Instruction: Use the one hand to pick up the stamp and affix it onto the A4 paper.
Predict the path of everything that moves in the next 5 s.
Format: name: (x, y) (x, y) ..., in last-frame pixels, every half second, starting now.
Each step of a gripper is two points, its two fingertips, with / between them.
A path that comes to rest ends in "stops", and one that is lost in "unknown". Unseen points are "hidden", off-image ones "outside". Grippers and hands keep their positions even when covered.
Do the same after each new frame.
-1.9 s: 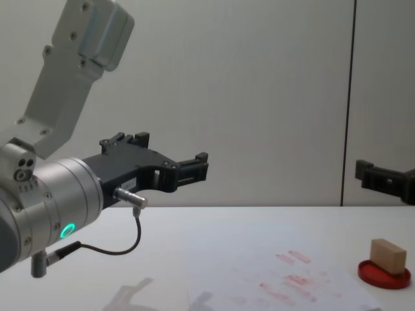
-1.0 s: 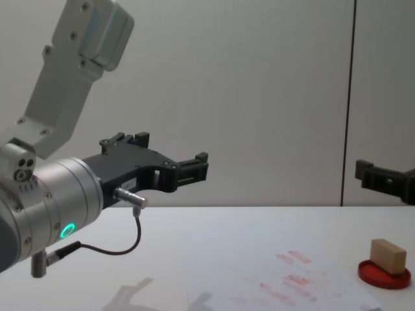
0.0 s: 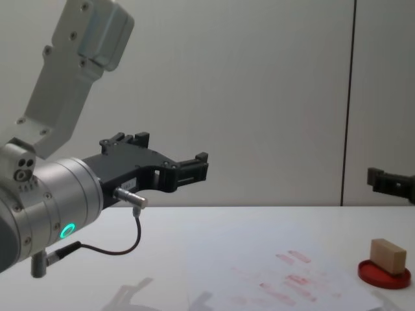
wooden block stamp: (388, 257) (388, 257) (388, 257) (388, 257) (388, 257) (388, 257) (388, 259) (388, 262) (389, 265) (392, 266) (375, 222)
right gripper: (372, 176)/(414, 172) (370, 188)/(414, 186) (366, 190)/(414, 190) (365, 198)/(414, 198) (360, 213)/(414, 213) (354, 229)/(414, 227) (362, 239)/(405, 236) (370, 248)/(394, 245) (375, 255)/(389, 252) (379, 255)/(392, 252) (361, 212)/(374, 210)

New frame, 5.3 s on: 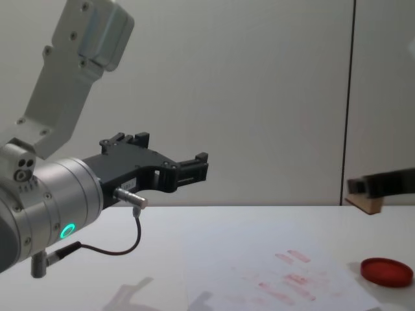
wooden block stamp: (365, 196) (328, 222) (311, 251) (307, 261) (310, 263) (317, 264) (317, 254) (312, 228) (321, 172) (365, 189) (394, 221)
right gripper: (351, 187)/(364, 185) (314, 214)/(327, 211) (298, 243)/(310, 240) (293, 253)/(306, 250) (297, 255)/(309, 252) (304, 257)/(316, 253) (304, 248)/(317, 244) (299, 222)/(312, 218) (308, 165)/(321, 163) (352, 181)/(365, 179) (381, 213)/(395, 211)

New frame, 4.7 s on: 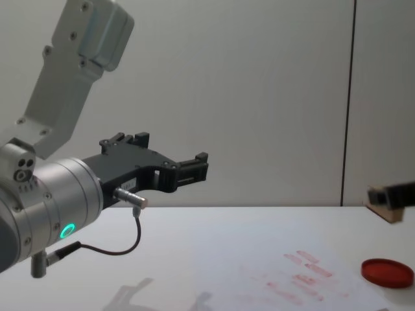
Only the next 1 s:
wooden block stamp: (385, 205) (401, 231) (390, 245)
right gripper: (372, 197)/(385, 195) (388, 224)/(401, 221) (380, 229)/(407, 225)

